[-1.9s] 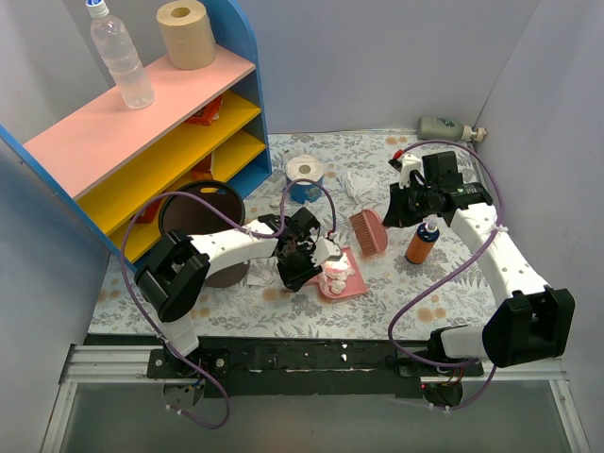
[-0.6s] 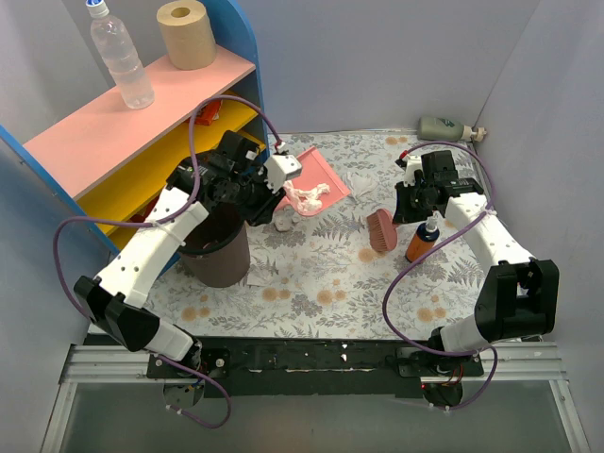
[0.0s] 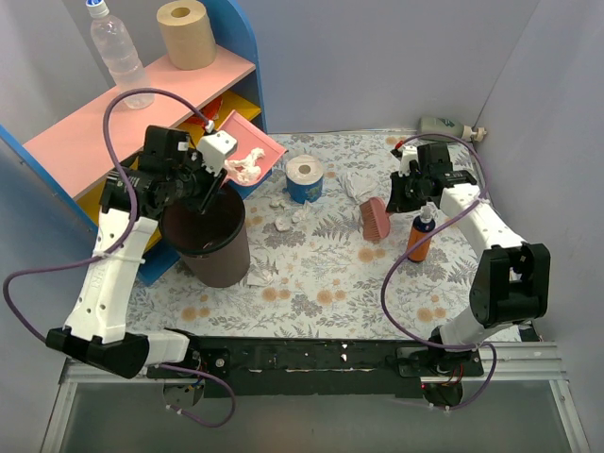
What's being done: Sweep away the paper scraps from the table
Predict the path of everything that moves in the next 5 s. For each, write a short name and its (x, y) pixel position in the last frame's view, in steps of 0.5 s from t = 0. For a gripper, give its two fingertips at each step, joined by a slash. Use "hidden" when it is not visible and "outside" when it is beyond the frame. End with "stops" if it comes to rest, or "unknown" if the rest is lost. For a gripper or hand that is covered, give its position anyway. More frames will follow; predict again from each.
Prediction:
pink dustpan: (250, 149) (217, 159) (194, 165) (174, 183) (175, 188) (176, 191) (168, 181) (168, 114) (183, 93) (197, 78) (211, 69)
pink hand brush: (377, 218) (370, 224) (366, 225) (366, 225) (367, 226) (368, 228) (368, 228) (369, 207) (315, 234) (281, 255) (288, 261)
orange spray bottle: (420, 237) (429, 255) (436, 259) stops
twisted white paper scraps: (246, 166) (218, 176) (201, 184) (189, 199) hidden hidden hidden hidden hidden hidden hidden
robot's left gripper: (207, 193)/(215, 199) (176, 208)/(186, 214) (156, 216)/(167, 221) (133, 231)/(144, 237) (120, 222)/(128, 231) (116, 210)/(119, 222) (109, 192)/(111, 204) (112, 156)/(122, 166) (145, 131)/(157, 138) (161, 136)/(173, 143) (173, 123)/(184, 130)
robot's right gripper: (389, 210)/(391, 209) (384, 216)/(385, 216) (381, 217)/(382, 216) (380, 216)/(382, 216) (381, 218)/(382, 217) (381, 220)/(383, 220) (381, 220)/(383, 220) (381, 199)/(383, 199) (315, 223)/(315, 222) (286, 239)/(286, 238) (298, 245)/(299, 245)

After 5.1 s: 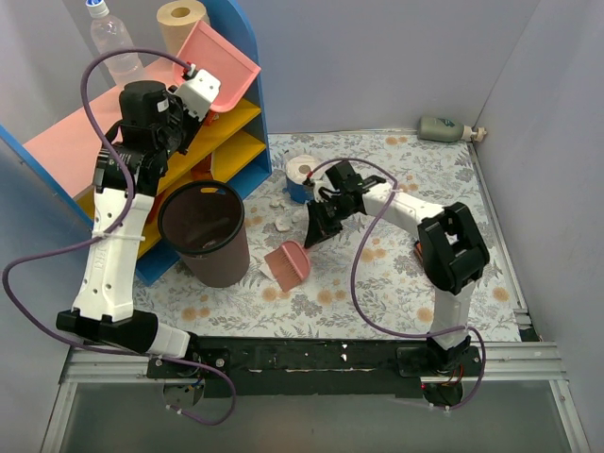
pink dustpan: (214, 67) (228, 67) (232, 71) (238, 79) (255, 87) (258, 89) (257, 90) (259, 91) (260, 93) (269, 101) (318, 144)
pink hand brush: (290, 262) (336, 227) (302, 204) (298, 198) (322, 214) (305, 198) (283, 183) (307, 216) (284, 209) (280, 220) (340, 231)
flat white paper scrap: (268, 271) (339, 234) (348, 225) (348, 225) (370, 225) (394, 225) stops
small crumpled paper scrap: (283, 224) (283, 224) (283, 224) (282, 226) (280, 229) (280, 229) (280, 231) (278, 238) (279, 238) (288, 237) (335, 231)
small crumpled paper scrap: (277, 201) (277, 201) (277, 201) (279, 202) (280, 204) (278, 203) (279, 207) (284, 230) (284, 232) (289, 231) (318, 213)
thin white paper scrap: (300, 214) (300, 214) hidden (300, 214) hidden hidden (326, 207) hidden (326, 207) (327, 206) (337, 199)
robot's left gripper: (177, 119)/(187, 126) (191, 113)/(200, 121) (194, 121)/(204, 128) (197, 129)/(207, 136) (216, 134)/(225, 142) (220, 136)/(229, 144) (218, 138)/(227, 145) (220, 138)/(229, 146) (221, 139)/(230, 147) (224, 141)/(232, 148) (269, 172)/(274, 180)
robot's right gripper: (308, 244)/(309, 244) (380, 213)/(381, 213) (309, 189)/(310, 188) (291, 189)/(292, 188) (357, 204)/(359, 203) (295, 183)/(296, 182) (287, 174)/(288, 172) (324, 209)/(325, 207) (292, 197)/(293, 196) (292, 209)/(293, 209) (361, 224)/(362, 223)

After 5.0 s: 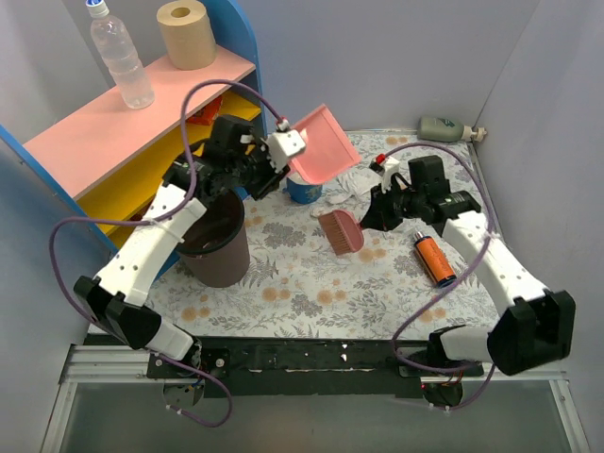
pink dustpan: (321, 146) (323, 215) (310, 272) (320, 266) (321, 269) (321, 274) (315, 277) (314, 276) (316, 269) (321, 261) (330, 253)
pink hand brush: (343, 231) (381, 208) (364, 189) (364, 185) (353, 187) (334, 195) (330, 218) (361, 225) (395, 197) (389, 207) (351, 219)
flat white paper scrap: (394, 225) (394, 225) (394, 225) (394, 225) (394, 225) (394, 225) (394, 225) (394, 225) (394, 225) (391, 228) (377, 245)
small crumpled paper scrap: (338, 231) (340, 231) (340, 231) (340, 231) (340, 231) (340, 231) (341, 232) (349, 234) (357, 229) (353, 234) (331, 259)
small crumpled paper scrap: (320, 212) hidden (323, 216) (323, 216) (323, 217) (323, 220) (325, 228) (336, 239) (340, 243) (339, 245) (333, 249)
robot's left gripper: (272, 176)/(278, 185) (273, 232)/(277, 240) (266, 277)/(269, 284) (272, 285)/(277, 296) (276, 283)/(281, 295) (277, 287)/(281, 294) (269, 290)/(273, 298) (269, 291)/(272, 298) (271, 280)/(274, 287) (277, 272)/(281, 279) (287, 265)/(291, 271)
robot's right gripper: (362, 223)/(363, 222) (398, 204)/(400, 203) (380, 183)/(381, 182) (381, 181)/(382, 180) (377, 185)/(378, 184) (343, 186)/(344, 184) (333, 204)/(332, 202) (366, 209)/(366, 207) (402, 188)/(404, 187) (395, 202)/(396, 200) (360, 214)/(361, 213)

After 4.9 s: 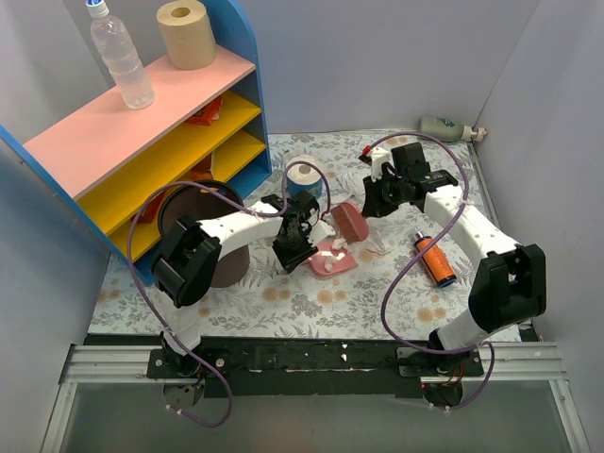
pink dustpan: (329, 253) (328, 255) (327, 261) (335, 261) (340, 255) (336, 257) (337, 257) (338, 256) (355, 213) (313, 177) (252, 167)
pink hand brush: (351, 221) (368, 214) (382, 225) (367, 232) (383, 221) (394, 224) (363, 234) (379, 219) (392, 217) (392, 218) (386, 217)
flat white paper scrap: (376, 244) (379, 245) (367, 253) (351, 263) (359, 253) (371, 248) (347, 258) (348, 255) (367, 215) (324, 182) (264, 171)
small crumpled paper scrap: (331, 260) (327, 257) (326, 263) (332, 265) (337, 260) (331, 263) (332, 262) (333, 261) (349, 222) (307, 192) (252, 183)
small crumpled paper scrap: (337, 245) (320, 263) (319, 269) (326, 270) (331, 266) (326, 269) (326, 268) (328, 267) (344, 230) (303, 200) hidden
robot's left gripper: (286, 265)/(290, 272) (286, 263)/(290, 270) (281, 269)/(284, 276) (292, 269)/(295, 276) (296, 268)/(299, 275) (292, 268)/(295, 275) (293, 269)/(296, 276) (293, 269)/(296, 276) (308, 234)/(312, 242) (266, 208)/(272, 216) (207, 199)/(215, 206)
robot's right gripper: (364, 212)/(366, 212) (387, 189)/(389, 188) (404, 219)/(405, 219) (373, 227)/(374, 227) (397, 210)/(399, 210) (406, 216)/(408, 216) (382, 223)/(383, 223) (397, 212)/(398, 211) (407, 209)/(409, 209) stops

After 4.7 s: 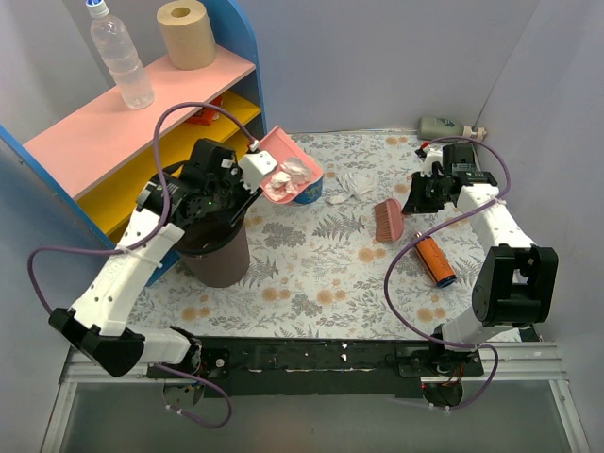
pink dustpan: (286, 165) (224, 168) (178, 175) (181, 189) (181, 186) (214, 125) (299, 146) (325, 258) (322, 266) (324, 270) (320, 266)
pink hand brush: (391, 219) (382, 216) (372, 213) (365, 211) (364, 211) (381, 196) (431, 190) (457, 215) (406, 203) (382, 175) (374, 169)
flat white paper scrap: (295, 170) (239, 172) (197, 174) hidden (229, 219) hidden hidden hidden hidden hidden hidden
small crumpled paper scrap: (280, 180) (229, 185) (192, 188) hidden (218, 235) hidden hidden hidden hidden hidden hidden
robot's left gripper: (238, 205)/(245, 212) (178, 205)/(188, 212) (133, 227)/(144, 233) (125, 226)/(132, 236) (118, 201)/(121, 212) (121, 150)/(128, 161) (281, 158)/(284, 168) (279, 268)/(282, 275) (275, 286)/(281, 295) (280, 282)/(285, 293) (280, 283)/(284, 289)
robot's right gripper: (405, 211)/(406, 211) (400, 213)/(401, 213) (384, 201)/(386, 201) (380, 202)/(381, 202) (379, 203)/(380, 203) (386, 194)/(388, 194) (448, 175)/(449, 175) (462, 207)/(464, 207) (408, 202)/(410, 202) (406, 172)/(407, 172) (371, 153)/(372, 152)

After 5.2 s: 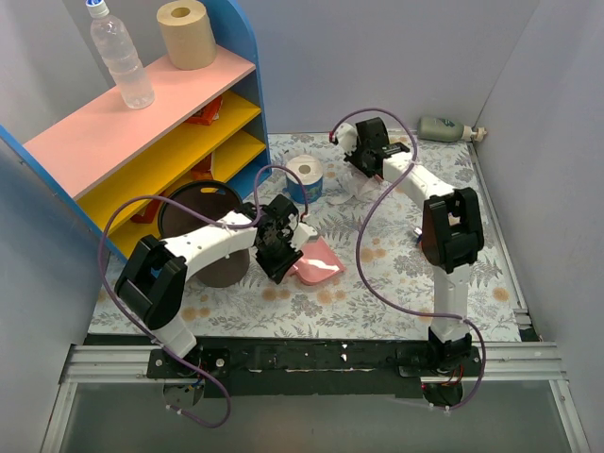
pink dustpan: (315, 261) (312, 254) (306, 262) (298, 271) (298, 271) (300, 264) (300, 263) (310, 251) (314, 234) (321, 195) (298, 162)
pink hand brush: (372, 176) (329, 229) (341, 209) (322, 201) (304, 195) (339, 186) (355, 206) (332, 239) (364, 211) (387, 214) (396, 214)
large white tissue scrap: (360, 187) (318, 252) (320, 257) (317, 265) (317, 265) (319, 262) (319, 261) (313, 254) (318, 236) (323, 203) (301, 173)
thin white paper scrap: (338, 198) hidden (311, 215) (311, 215) (314, 215) (333, 213) (333, 213) (316, 246) (320, 232) (325, 200) (302, 169)
robot's left gripper: (275, 276)/(279, 282) (274, 270)/(279, 276) (268, 273)/(273, 279) (255, 287)/(259, 293) (255, 285)/(259, 291) (258, 276)/(262, 283) (258, 276)/(262, 282) (269, 264)/(274, 270) (276, 257)/(281, 263) (284, 224)/(289, 230) (251, 196)/(258, 203)
robot's right gripper: (368, 167)/(369, 165) (337, 221)/(338, 219) (367, 193)/(368, 192) (322, 194)/(323, 192) (313, 195)/(314, 193) (355, 188)/(356, 186) (361, 198)/(362, 197) (339, 232)/(339, 231) (384, 198)/(386, 197) (409, 199)/(411, 199) (406, 208)/(408, 207)

